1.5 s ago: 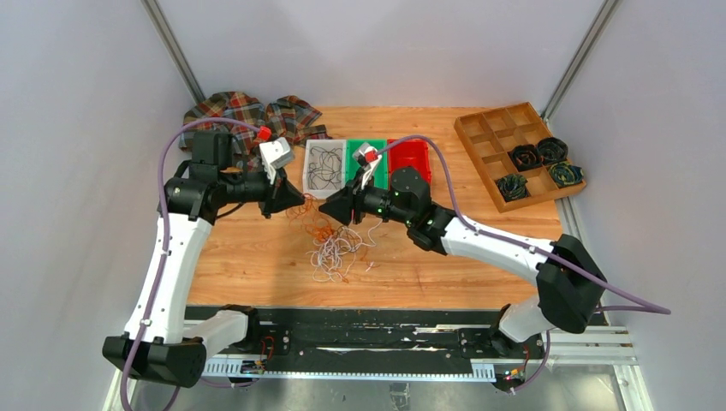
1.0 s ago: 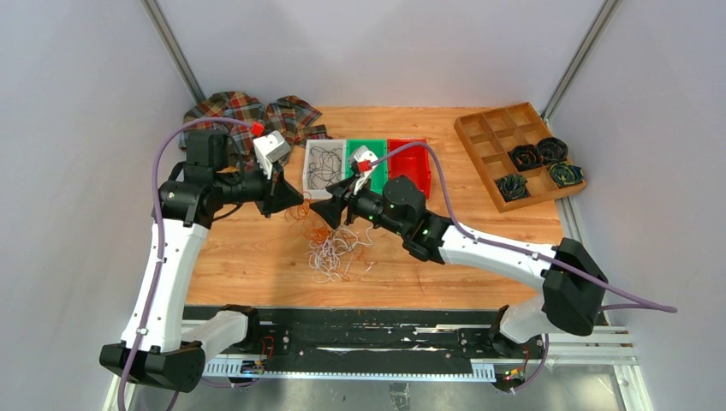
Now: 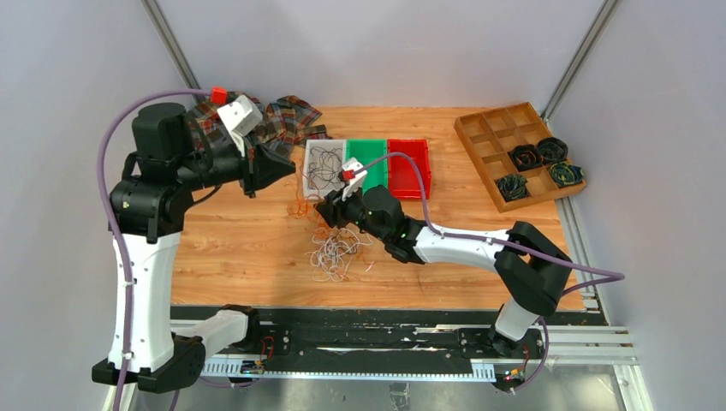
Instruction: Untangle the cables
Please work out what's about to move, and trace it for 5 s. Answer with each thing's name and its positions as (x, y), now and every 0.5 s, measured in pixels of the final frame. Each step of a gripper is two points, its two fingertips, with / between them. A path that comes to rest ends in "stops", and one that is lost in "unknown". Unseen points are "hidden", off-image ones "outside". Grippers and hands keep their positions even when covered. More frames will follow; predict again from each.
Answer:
orange cable: (309, 209) (293, 183) (277, 158) (263, 118) (245, 84) (215, 58) (244, 68) (313, 120) (350, 109) (362, 122) (369, 152)
orange cable: (319, 227) (308, 234) (298, 241) (300, 261) stops
robot's left gripper: (296, 166)/(296, 166) (276, 107)/(276, 107) (218, 26)/(219, 26) (211, 5)/(212, 5) (216, 14)/(217, 15) outside outside (302, 72)/(302, 72) (343, 75)/(343, 75) (358, 78)/(358, 78) (365, 106)/(365, 107)
robot's right gripper: (314, 205)/(323, 198) (327, 221)/(334, 216) (345, 237)/(351, 233) (314, 204)/(334, 185) (276, 200)/(289, 182) (305, 234)/(315, 224) (314, 225)/(332, 210) (345, 191)/(368, 178) (381, 182)/(405, 175) (393, 188)/(416, 182) (403, 188)/(426, 184)

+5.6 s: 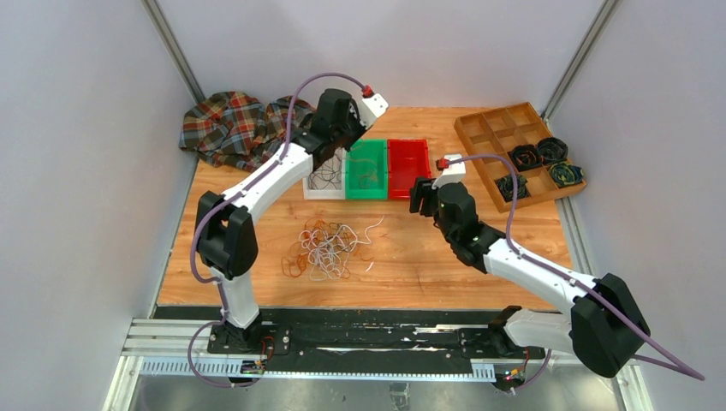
robot's left gripper: (354, 129)/(354, 130) (368, 152)/(369, 153) (364, 147)/(376, 168) (368, 165)/(371, 187) (378, 178)/(380, 192) (375, 171)/(376, 173) (373, 157)/(376, 166) (302, 158)/(317, 187) (281, 227)/(298, 241) (290, 239)/(294, 242) (289, 241)/(298, 249)
robot's right gripper: (412, 188)/(433, 187) (422, 187)/(443, 188) (423, 187)/(444, 187) (425, 183)/(443, 184) (430, 184)/(435, 184) (429, 185)/(430, 185) (425, 188)/(427, 188) (411, 182)/(425, 181) (392, 199)/(405, 195) (388, 202)/(398, 199) (386, 200)/(397, 196)

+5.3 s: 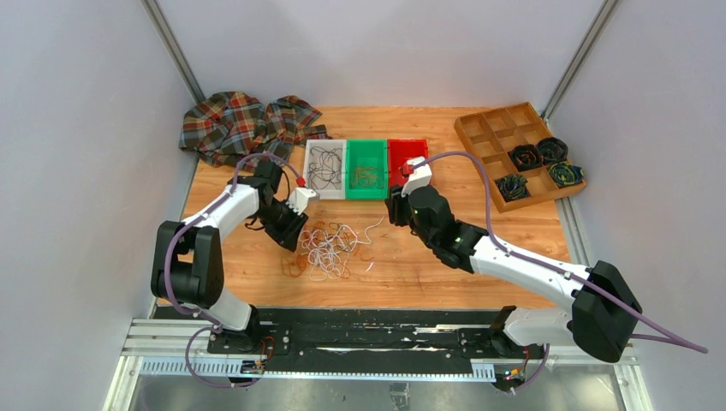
orange cable: (297, 262) (290, 231) (289, 222) (295, 210) (299, 198) (306, 183) (317, 171) (333, 166) (370, 162) (378, 158) (370, 159)
robot's left gripper: (289, 244)/(295, 249) (287, 217)/(287, 218) (282, 192)/(283, 192) (286, 169)/(287, 169) (295, 158)/(295, 158) (307, 164)/(307, 165) (310, 157)/(310, 157) (332, 137)/(332, 137) (363, 116)/(363, 117) (371, 118)/(372, 119) (370, 116)/(370, 116)
robot's right gripper: (386, 199)/(396, 196) (366, 201)/(387, 192) (304, 204)/(322, 184) (282, 210)/(296, 193) (326, 227)/(331, 224) (308, 183)/(330, 167) (314, 192)/(323, 184) (349, 183)/(372, 174) (397, 184)/(423, 182) (408, 190)/(431, 189) (412, 197)/(434, 197)

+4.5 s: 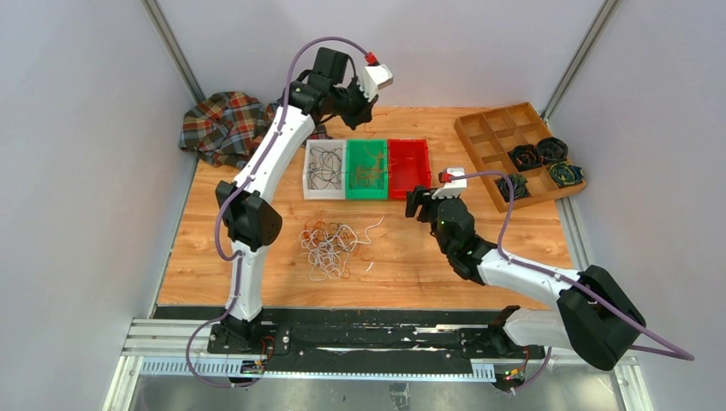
orange cable: (375, 160) (369, 158) (367, 160) (367, 165) (366, 171) (366, 174) (366, 175) hidden hidden (366, 175) (366, 175)
robot's left gripper: (371, 119)/(372, 119) (370, 115)/(370, 115) (367, 113)/(367, 113) (366, 122)/(366, 122) (368, 142)/(369, 143) (367, 163)/(367, 163) (355, 141)/(370, 168) (305, 166)/(323, 193) (276, 161)/(300, 185) (283, 166)/(305, 190) (308, 186)/(319, 214)
robot's right gripper: (409, 191)/(432, 190) (412, 197)/(434, 197) (413, 197)/(434, 197) (415, 197)/(435, 197) (417, 197)/(438, 197) (417, 195)/(436, 195) (411, 191)/(434, 189) (351, 204)/(366, 196) (342, 232)/(350, 225) (345, 225)/(345, 225) (335, 211)/(335, 210)

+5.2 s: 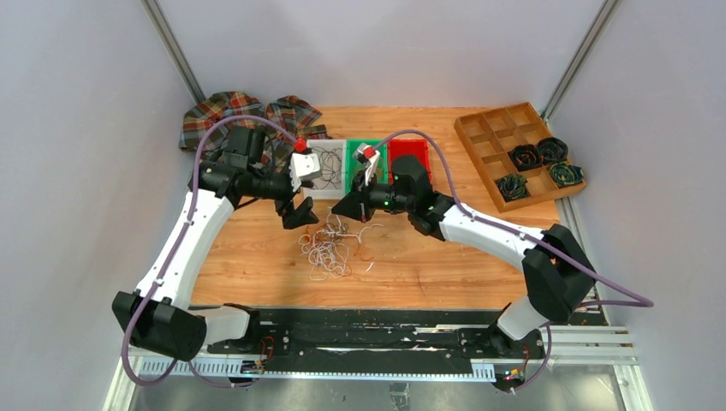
white cable: (335, 244) (329, 247) (328, 248) (326, 244) (327, 236) (327, 210) (319, 176) (311, 173) (304, 177) (309, 169) (321, 170)
robot's left gripper: (313, 186)/(319, 220) (324, 191)/(324, 221) (324, 213)/(324, 216) (321, 196)/(321, 196) (319, 189)/(319, 189) (317, 154)/(317, 154) (297, 105)/(298, 106) (290, 85)/(290, 85) (303, 120)/(304, 121) (304, 124)/(304, 125) (303, 131)/(311, 143)
robot's right gripper: (332, 210)/(332, 210) (322, 213)/(322, 213) (322, 209)/(323, 205) (320, 217)/(334, 197) (317, 201)/(335, 186) (323, 211)/(339, 200) (335, 235)/(350, 226) (336, 227)/(356, 213) (330, 208)/(347, 180) (305, 199)/(314, 179) (319, 166)/(320, 165)

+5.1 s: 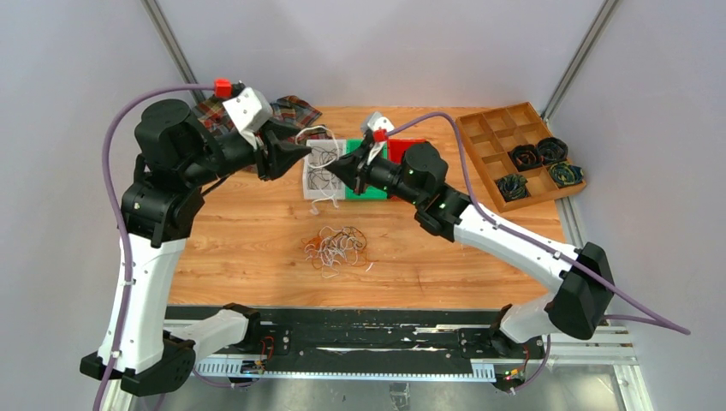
white cable: (322, 170) (379, 177) (407, 176) (407, 154) (405, 147) (405, 161) (406, 173) (406, 178) (407, 183) (410, 185) (411, 172)
robot's left gripper: (300, 128)/(312, 147) (277, 130)/(306, 161) (272, 134)/(301, 166) (272, 136)/(301, 167) (272, 136)/(301, 167) (272, 136)/(302, 168) (276, 139)/(304, 170) (278, 142)/(305, 173) (281, 153)/(306, 184) (281, 160)/(304, 192) (300, 207)/(310, 233)
robot's right gripper: (325, 163)/(326, 163) (393, 162)/(393, 162) (413, 156)/(414, 156) (412, 128)/(413, 128) (415, 159)/(416, 159) (417, 176)/(417, 176) (417, 181)/(418, 181) (413, 174)/(417, 172) (404, 167)/(419, 160) (404, 173)/(407, 172) (376, 185)/(395, 177)

